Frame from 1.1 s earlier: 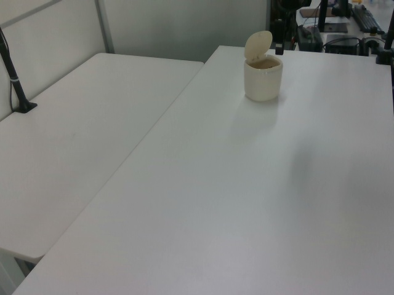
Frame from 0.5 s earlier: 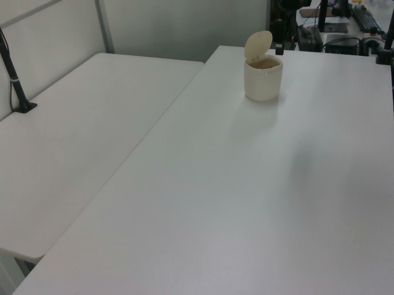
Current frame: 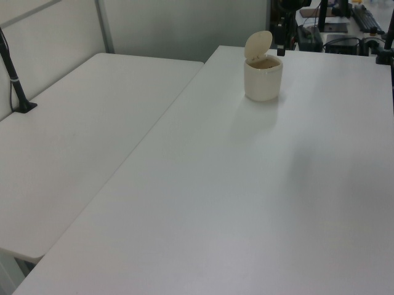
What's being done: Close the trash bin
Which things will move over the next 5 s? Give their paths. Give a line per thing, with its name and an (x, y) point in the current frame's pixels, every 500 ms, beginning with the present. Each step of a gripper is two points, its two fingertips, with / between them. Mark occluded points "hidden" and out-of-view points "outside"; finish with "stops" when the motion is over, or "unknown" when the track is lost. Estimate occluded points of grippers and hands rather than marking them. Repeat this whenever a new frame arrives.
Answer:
cream trash bin lid: (258, 46) (258, 46) (258, 46) (258, 46) (258, 46) (260, 51) (263, 58) (263, 62) stops
gripper: (286, 46)/(281, 55) (283, 49)/(283, 49) (275, 12)/(275, 12) (267, 10)/(267, 10) (260, 25)/(260, 25) (259, 40)/(259, 40) (264, 59)/(264, 59) (265, 63)/(265, 64) (265, 64)/(265, 64) (264, 55)/(263, 55) (275, 54)/(275, 54)

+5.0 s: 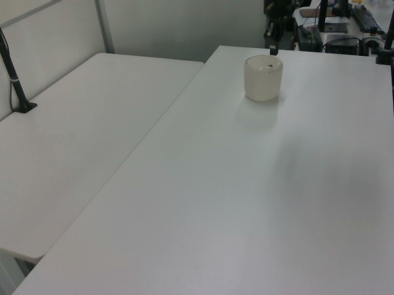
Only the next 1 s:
gripper: (275, 54)/(275, 54) (284, 52)/(282, 55) (288, 44)/(280, 56)

